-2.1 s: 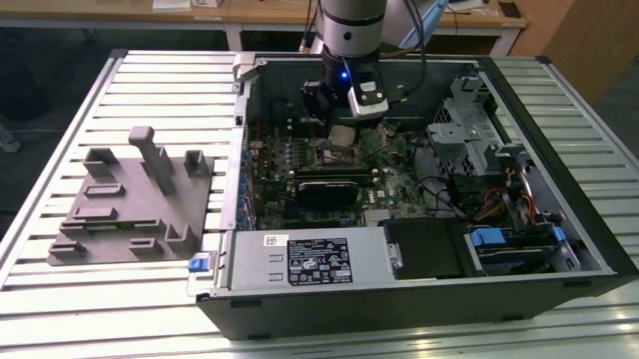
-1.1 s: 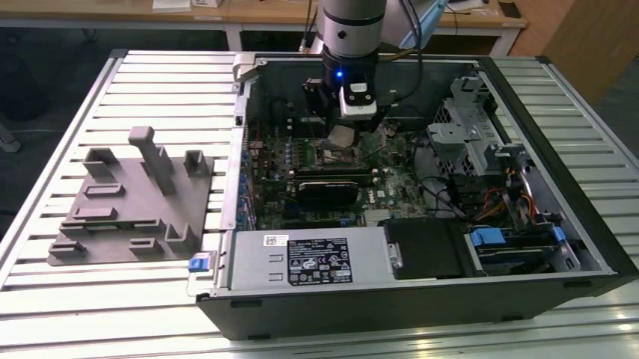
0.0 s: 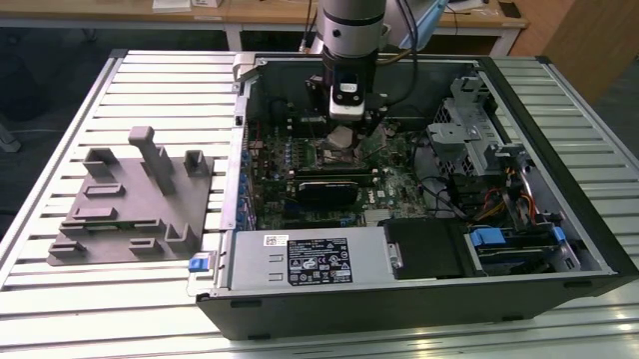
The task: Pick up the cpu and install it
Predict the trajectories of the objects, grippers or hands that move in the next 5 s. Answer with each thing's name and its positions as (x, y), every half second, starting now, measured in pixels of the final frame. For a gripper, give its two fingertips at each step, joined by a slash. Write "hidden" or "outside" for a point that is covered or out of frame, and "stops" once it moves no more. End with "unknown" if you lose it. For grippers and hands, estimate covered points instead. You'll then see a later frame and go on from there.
gripper: (354, 149)/(332, 138) (353, 150)/(333, 138) (352, 151)/(334, 138) (351, 153)/(335, 138) (350, 154)/(336, 138) (349, 155)/(336, 139) (348, 156)/(337, 139) (347, 156)/(338, 139) stops

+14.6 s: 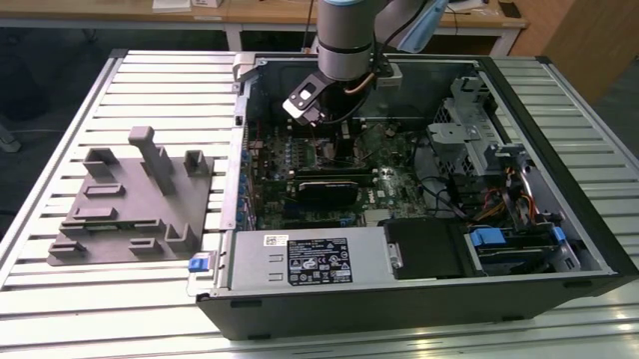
gripper: (339, 167)/(336, 150) (339, 167)/(336, 149) (339, 168)/(336, 148) (339, 166)/(336, 146) (339, 164)/(336, 145) (339, 162)/(336, 143) (339, 162)/(336, 142) (339, 161)/(336, 143) (339, 159)/(337, 146) (338, 155)/(337, 151) (338, 153)/(338, 153)

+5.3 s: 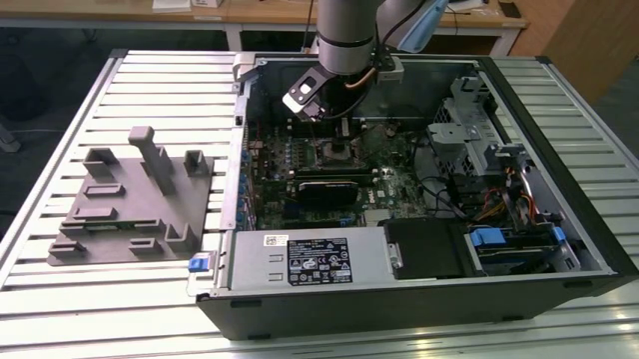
gripper: (338, 153)/(338, 153) (338, 154)/(338, 153) (338, 154)/(338, 154) (338, 155)/(338, 155) (338, 155)/(338, 155) (338, 155)/(338, 155) (338, 155)/(338, 155) (338, 153)/(338, 152) (338, 149)/(338, 149) (339, 144)/(339, 144) (341, 138)/(341, 138)

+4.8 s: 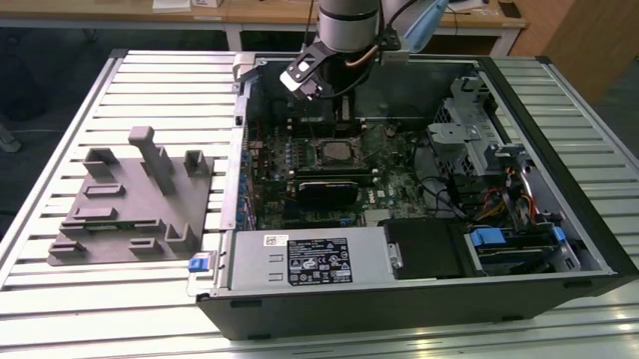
gripper: (340, 140)/(340, 140) (341, 135)/(341, 135) (341, 135)/(341, 135) (341, 135)/(341, 134) (342, 133)/(342, 133) (342, 133)/(342, 133) (344, 133)/(344, 133) (348, 133)/(348, 132) (352, 133)/(352, 132) (356, 133)/(356, 132) (359, 132)/(359, 132)

